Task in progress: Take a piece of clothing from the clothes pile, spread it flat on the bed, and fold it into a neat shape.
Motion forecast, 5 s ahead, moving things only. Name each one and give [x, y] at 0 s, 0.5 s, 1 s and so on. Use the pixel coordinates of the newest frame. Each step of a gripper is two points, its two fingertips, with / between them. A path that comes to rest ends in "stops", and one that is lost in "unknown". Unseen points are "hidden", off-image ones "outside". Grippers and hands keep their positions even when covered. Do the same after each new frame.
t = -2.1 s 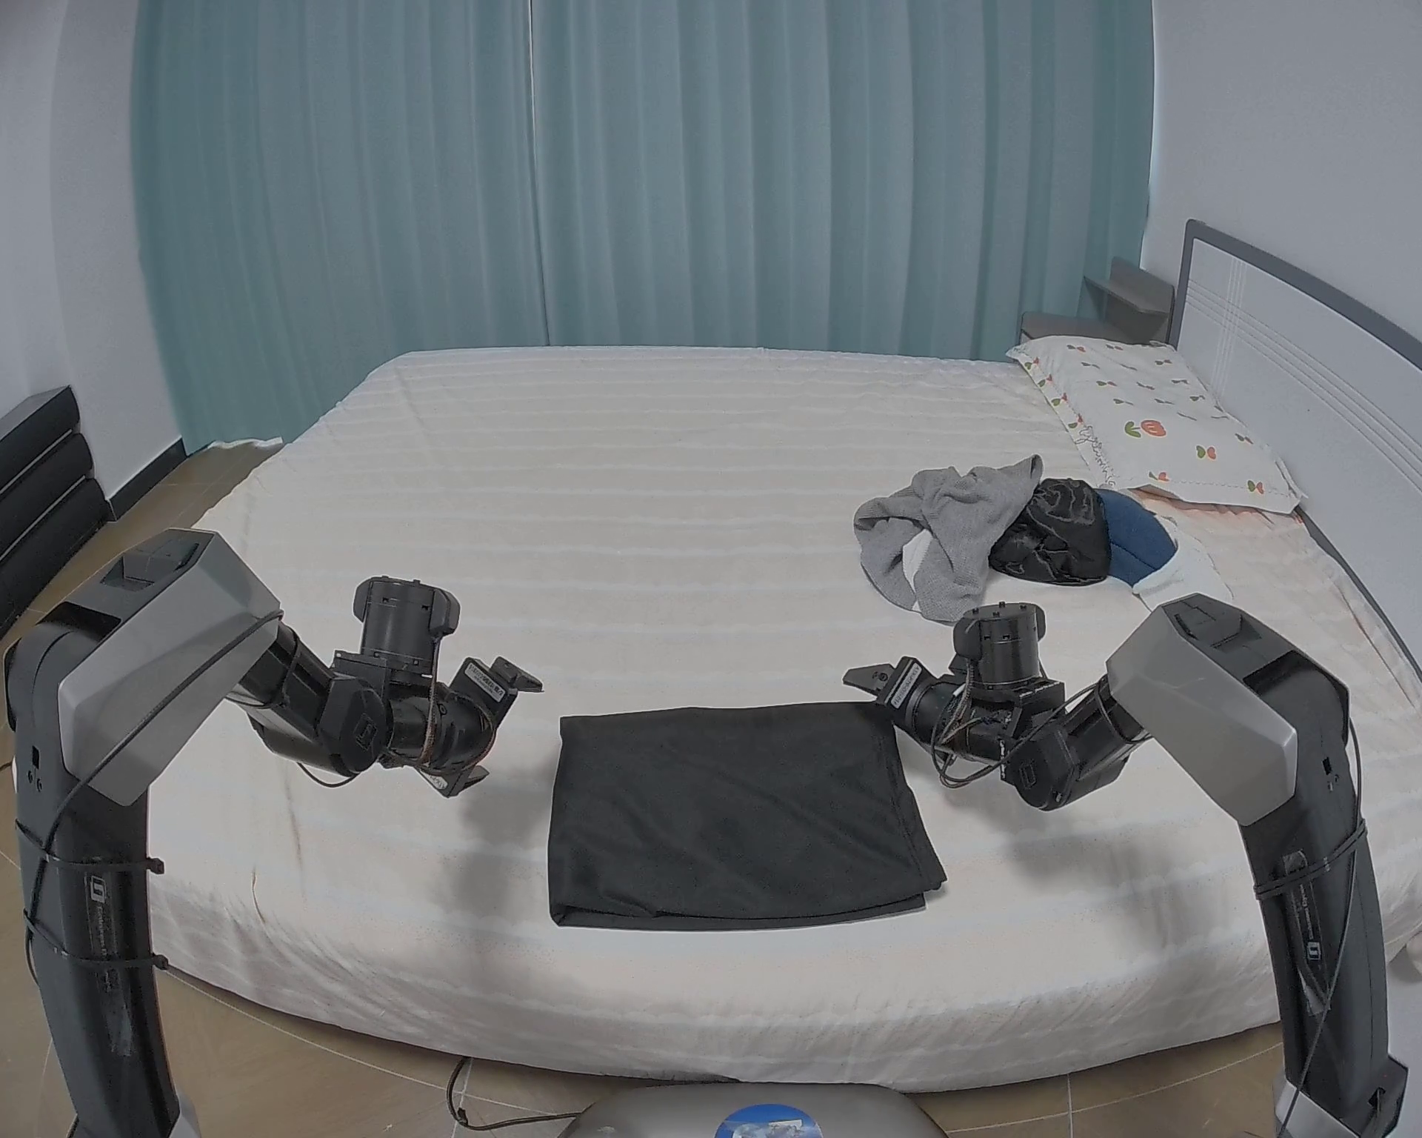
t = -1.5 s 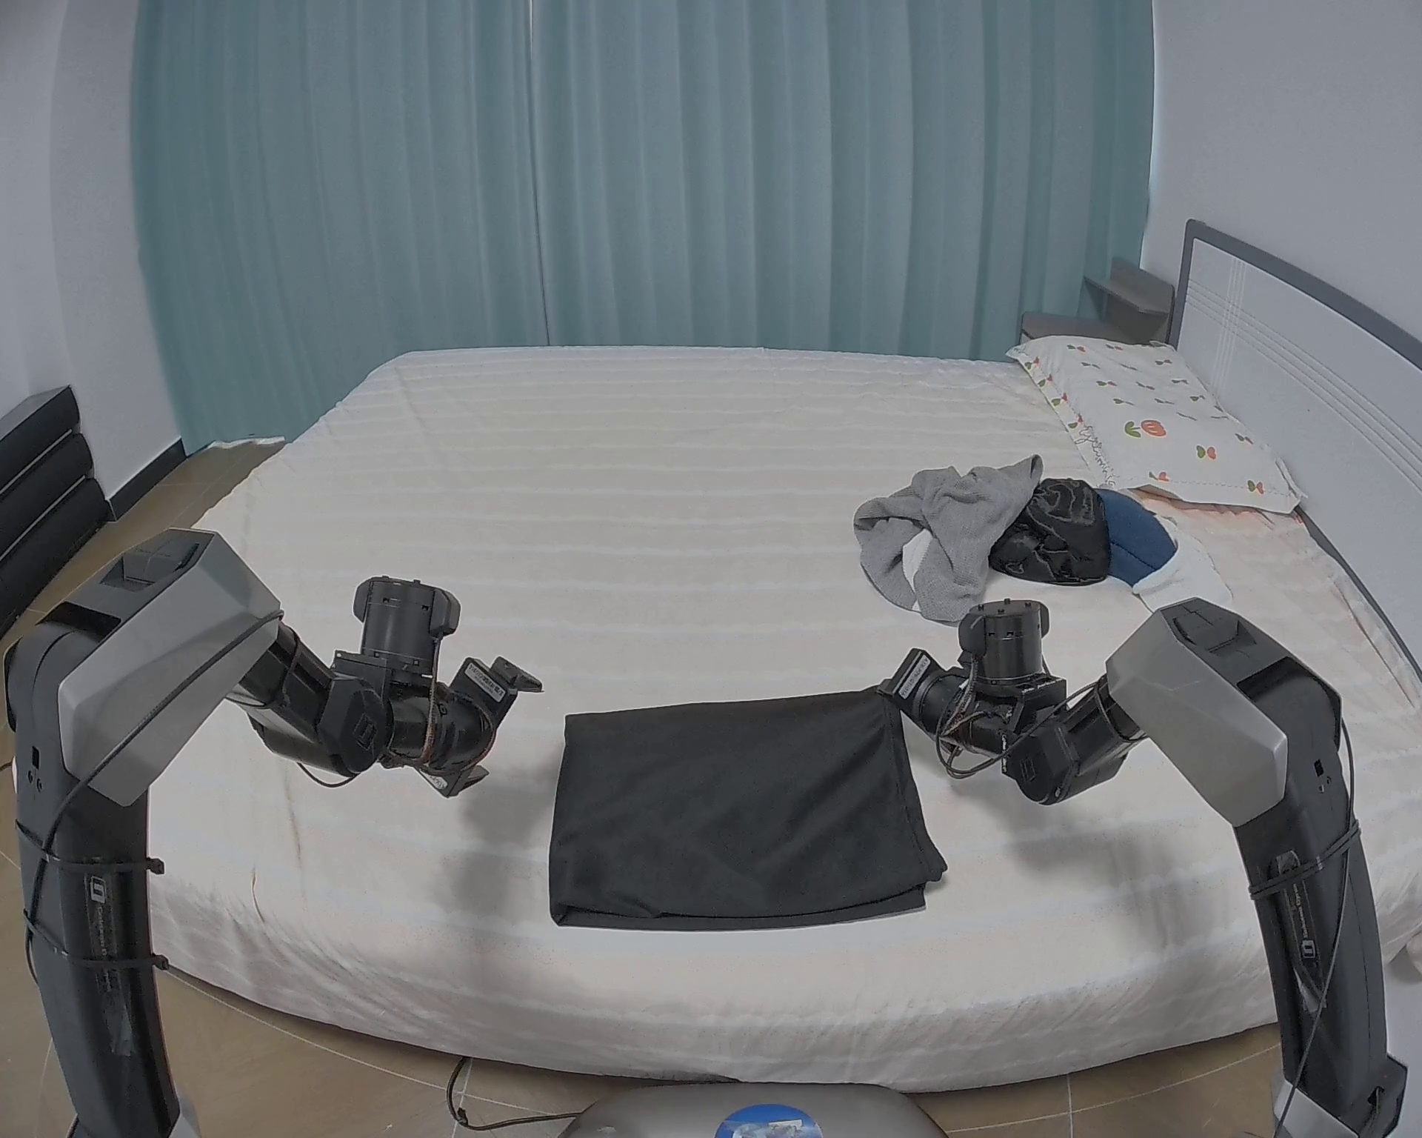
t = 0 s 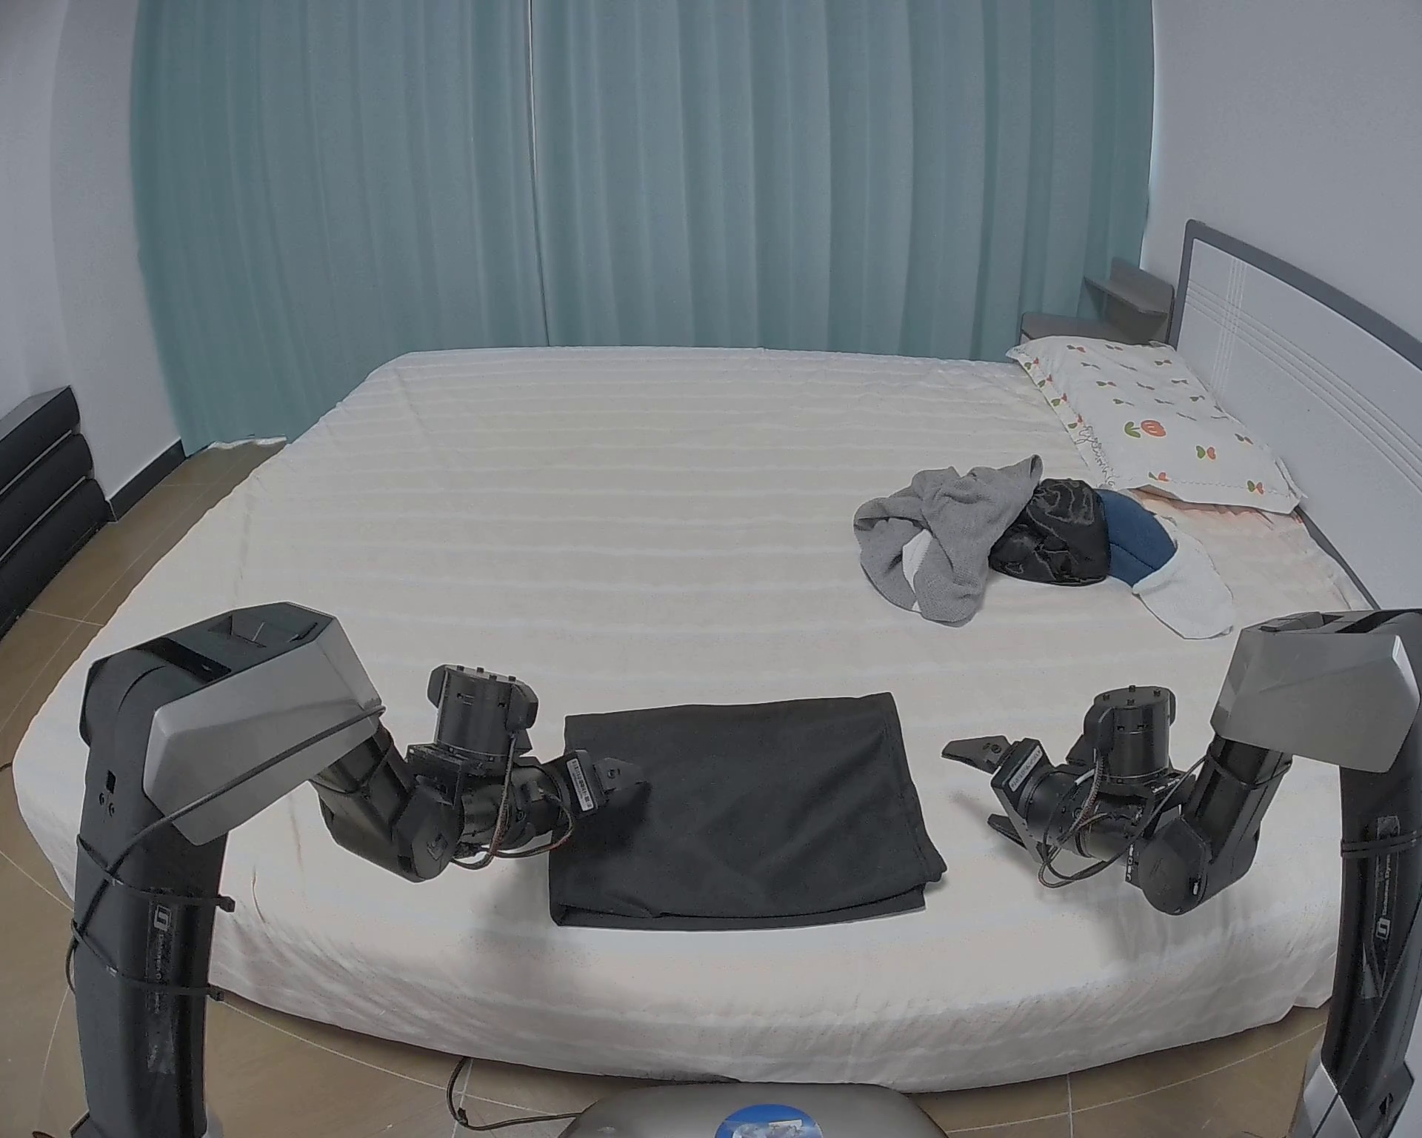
robot's left gripper: [555, 809]/[636, 778] [589, 793]/[596, 789] [583, 787]/[588, 785] [582, 774]/[586, 772] [578, 774]/[583, 771] [573, 769]/[578, 766] [566, 764]/[571, 762] [562, 763]/[567, 760] [562, 762]/[567, 759] [569, 764]/[573, 761] [562, 773]/[582, 758]
robot's right gripper: [951, 741]/[993, 809] [951, 745]/[993, 813] [951, 746]/[993, 814] [950, 746]/[991, 815] [950, 745]/[991, 814] [950, 746]/[991, 815] [950, 746]/[991, 815] [950, 746]/[991, 815] [950, 746]/[991, 814] [935, 752]/[978, 819] [930, 760]/[973, 825]

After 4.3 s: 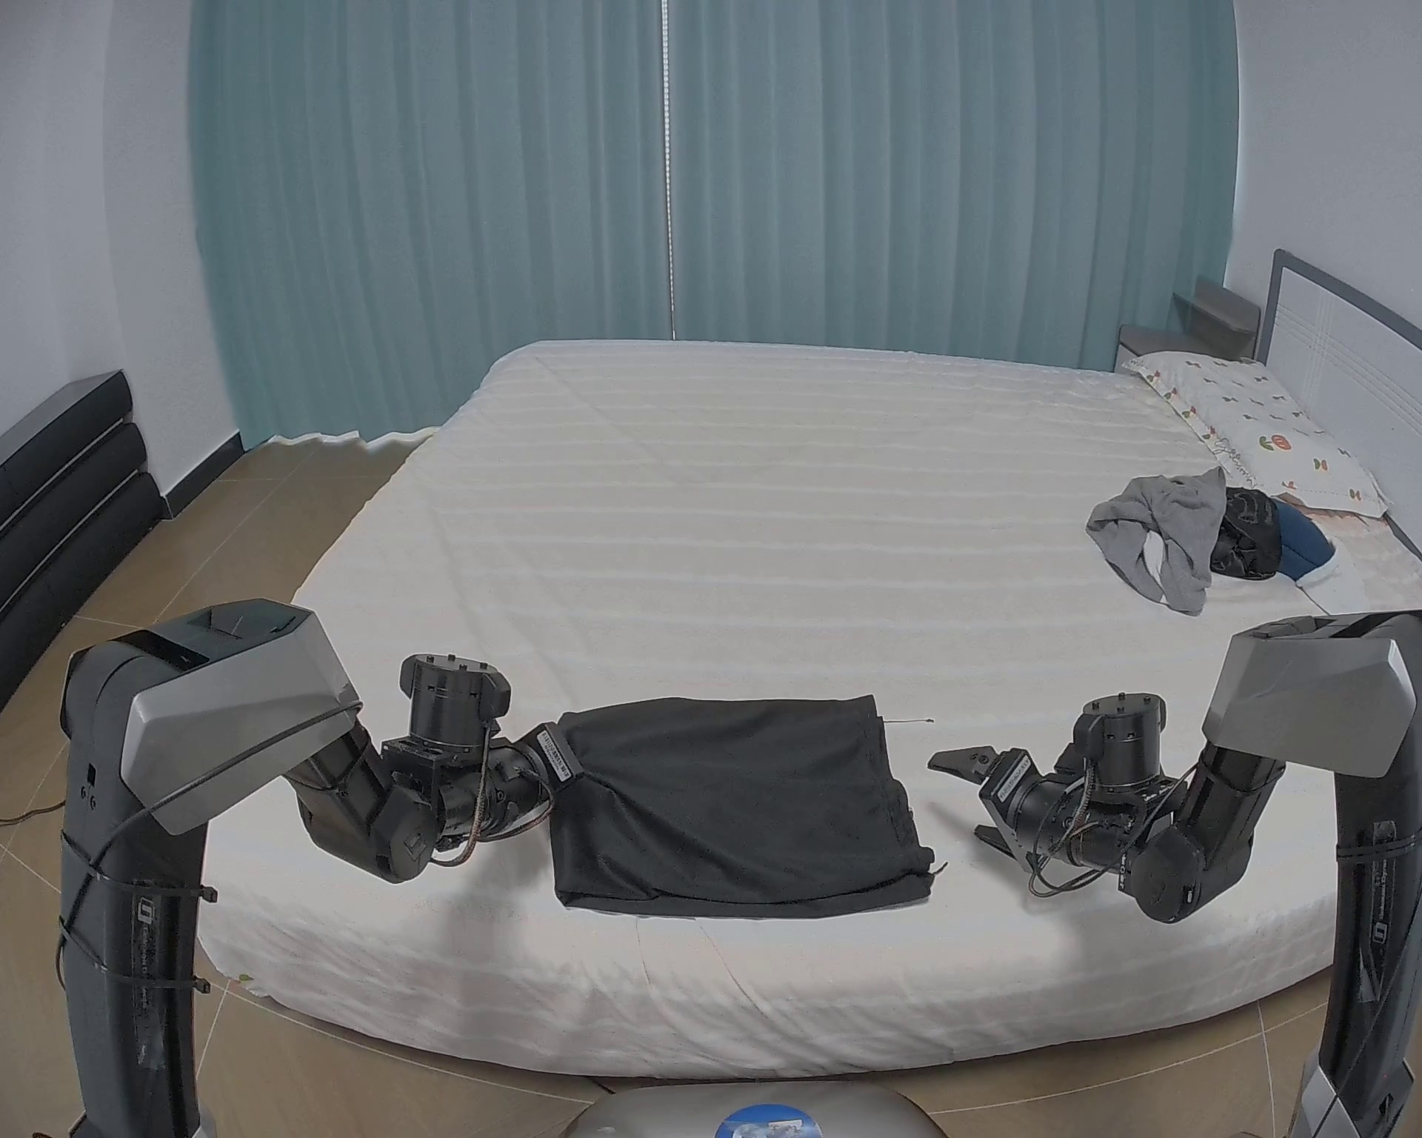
robot's left gripper: [567, 766]/[572, 763] [570, 765]/[574, 762] [532, 790]/[601, 736] [498, 805]/[556, 737] [398, 815]/[452, 741] [233, 709]/[288, 636] [87, 737]/[130, 704] outside/[22, 896] outside/[10, 896] [10, 902]/[105, 949] [42, 933]/[136, 975]
robot's right gripper: [938, 751]/[980, 818] [931, 754]/[974, 820] [930, 762]/[973, 827] [931, 767]/[973, 831] [974, 766]/[1024, 827] [1123, 714]/[1187, 750] [1277, 784]/[1338, 783] [1333, 955]/[1403, 906] [1391, 914]/outside [1357, 935]/outside [1342, 949]/[1418, 899]

